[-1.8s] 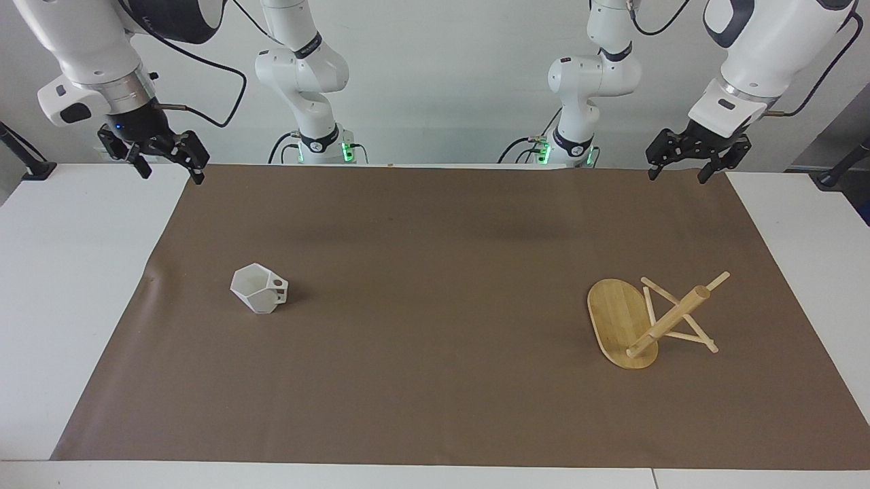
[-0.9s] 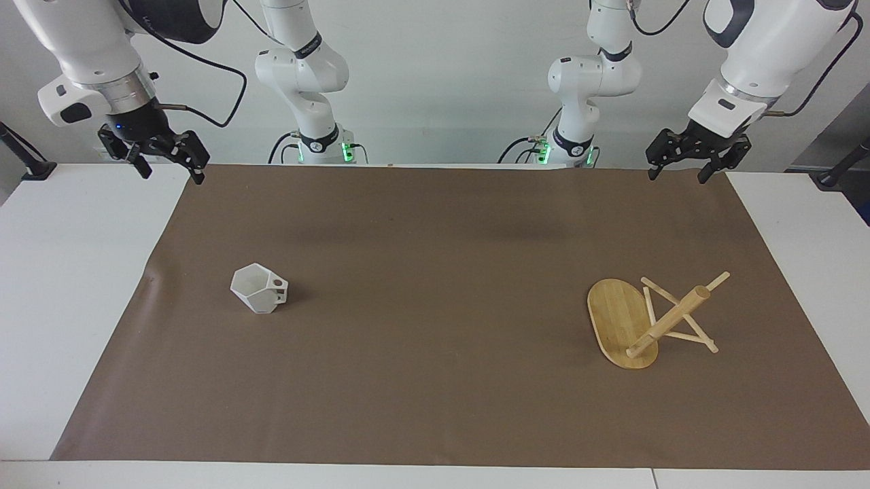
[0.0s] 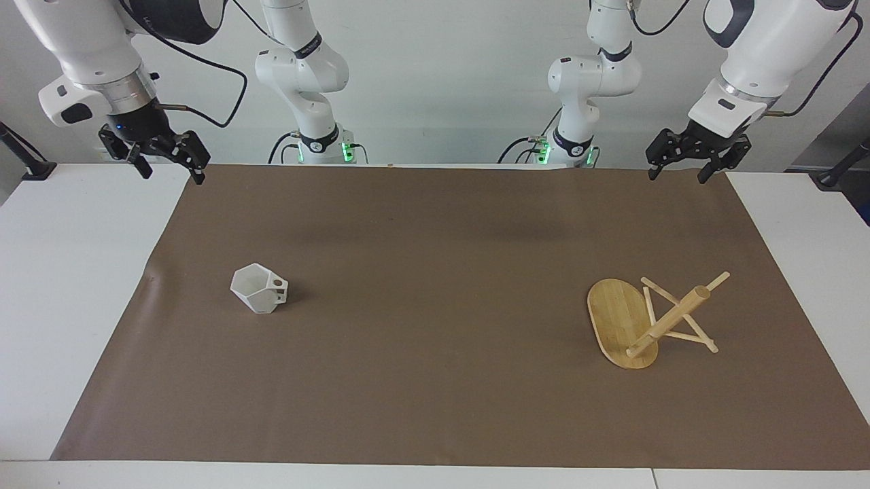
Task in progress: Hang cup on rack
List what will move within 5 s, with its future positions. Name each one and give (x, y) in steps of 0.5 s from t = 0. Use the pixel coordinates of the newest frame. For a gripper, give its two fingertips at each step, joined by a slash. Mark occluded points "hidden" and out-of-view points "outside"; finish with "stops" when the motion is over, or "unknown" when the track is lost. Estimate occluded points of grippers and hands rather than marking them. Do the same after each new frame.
robot's right gripper: (149, 175)/(199, 181) (150, 175)/(199, 181) (150, 175)/(199, 181) (152, 189)/(200, 194) (169, 230)/(215, 235) (183, 267)/(227, 271) (205, 278)/(245, 281) (215, 283)/(254, 286) (216, 283)/(254, 286) stops

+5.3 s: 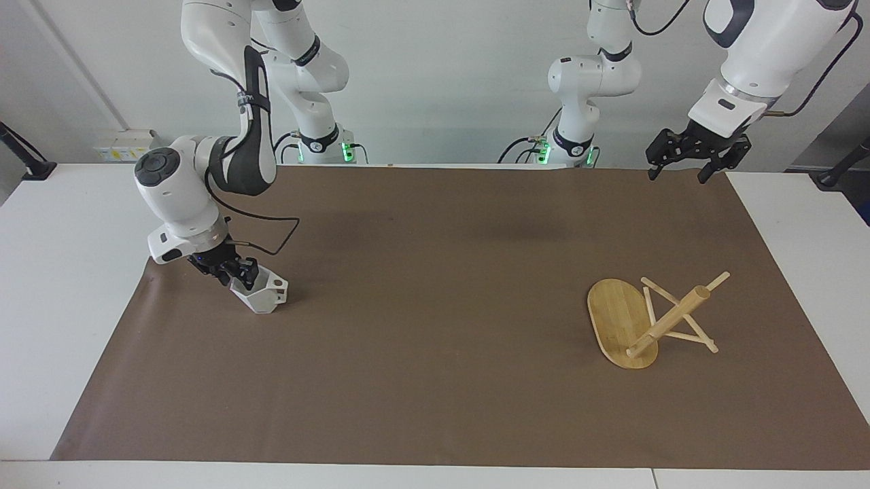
white hexagonal cup: (258, 288) (258, 288) (258, 288) (259, 289) (266, 286) (299, 281) (350, 270) (406, 251) (462, 223) (516, 194) (532, 185)
robot's left gripper: (654, 176)/(701, 178) (654, 176)/(701, 178) (654, 176)/(701, 178) (654, 176)/(701, 178) (645, 175)/(686, 173) (617, 167)/(651, 157) (596, 167)/(608, 144) (596, 183)/(585, 153) (599, 208)/(576, 175) (551, 239)/(535, 204) (554, 233)/(540, 198)
robot's right gripper: (227, 283)/(250, 287) (233, 284)/(246, 287) (237, 284)/(243, 286) (239, 285)/(241, 285) (245, 283)/(247, 283) (277, 279)/(279, 279) (327, 269)/(329, 269) (383, 251)/(385, 251) (437, 225)/(439, 225) (490, 198)/(492, 197) (507, 189)/(509, 188)

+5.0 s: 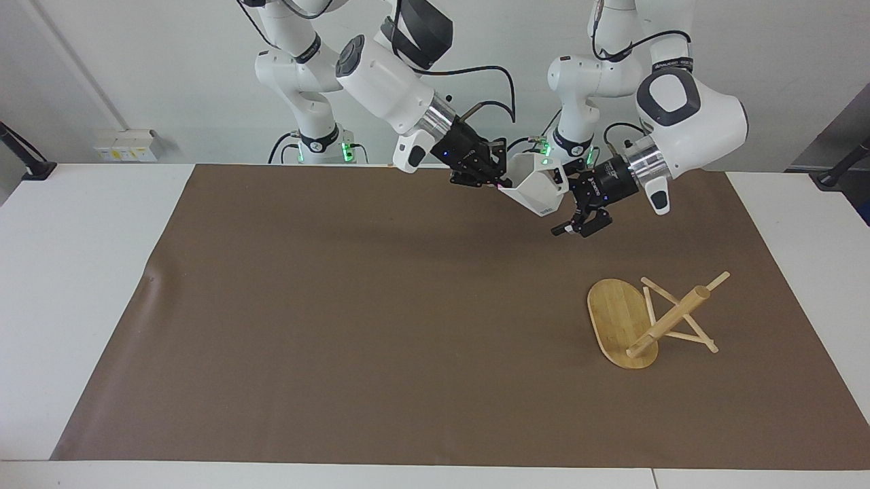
white hexagonal cup: (533, 185) (533, 185) (533, 185) (533, 185) (533, 185) (530, 185) (530, 186) (534, 190) (548, 202) (566, 226) (586, 259)
robot's left gripper: (554, 233)/(541, 197) (562, 221)/(550, 185) (554, 217)/(543, 181) (547, 213)/(540, 187) (548, 212)/(541, 187) (546, 211)/(539, 186) (547, 213)/(539, 186) (551, 218)/(543, 192) (565, 225)/(556, 198) (592, 245)/(574, 219) (611, 263)/(587, 241)
robot's right gripper: (507, 189)/(509, 188) (507, 189)/(509, 188) (507, 189)/(509, 188) (506, 190)/(508, 189) (507, 190)/(508, 189) (497, 194)/(517, 182) (485, 195)/(522, 176) (484, 196)/(521, 176) (448, 221)/(484, 206) (369, 257)/(407, 250) (279, 274)/(322, 272)

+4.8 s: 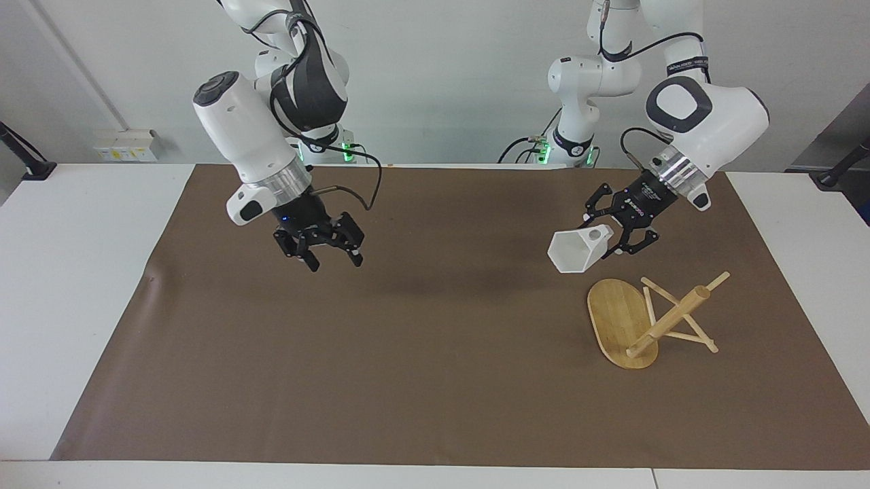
white hexagonal cup: (579, 249) (596, 276) (603, 284) (616, 291) (625, 294) (633, 298) (640, 302) (644, 304) (646, 309) stops
robot's left gripper: (604, 257)/(581, 233) (620, 276)/(591, 257) (625, 284)/(596, 266) (638, 288)/(607, 272) (641, 291)/(610, 276) (648, 293)/(616, 280) (651, 295)/(619, 283) (655, 296)/(624, 285) (658, 298)/(624, 287) (663, 296)/(620, 282) (673, 283)/(631, 264)
robot's right gripper: (314, 269)/(354, 264) (248, 275)/(292, 274) (215, 260)/(260, 259) (210, 232)/(256, 231) (204, 209)/(250, 209) (196, 190)/(244, 189) (197, 187)/(245, 187) (195, 193)/(243, 193) stops

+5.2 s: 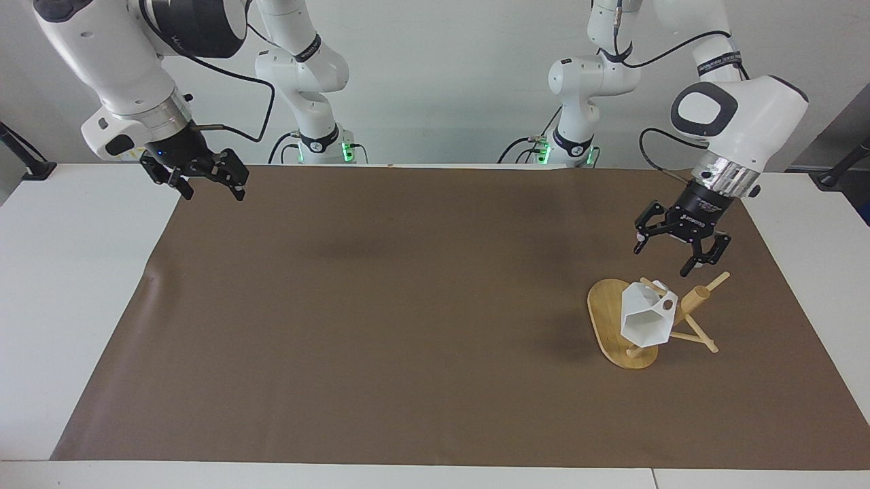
robot's left gripper: (683, 274)/(639, 254) (684, 251)/(644, 223) (685, 240)/(665, 210) (698, 231)/(697, 206) (695, 218)/(717, 201) (684, 195)/(725, 186) (663, 178)/(708, 175) stops

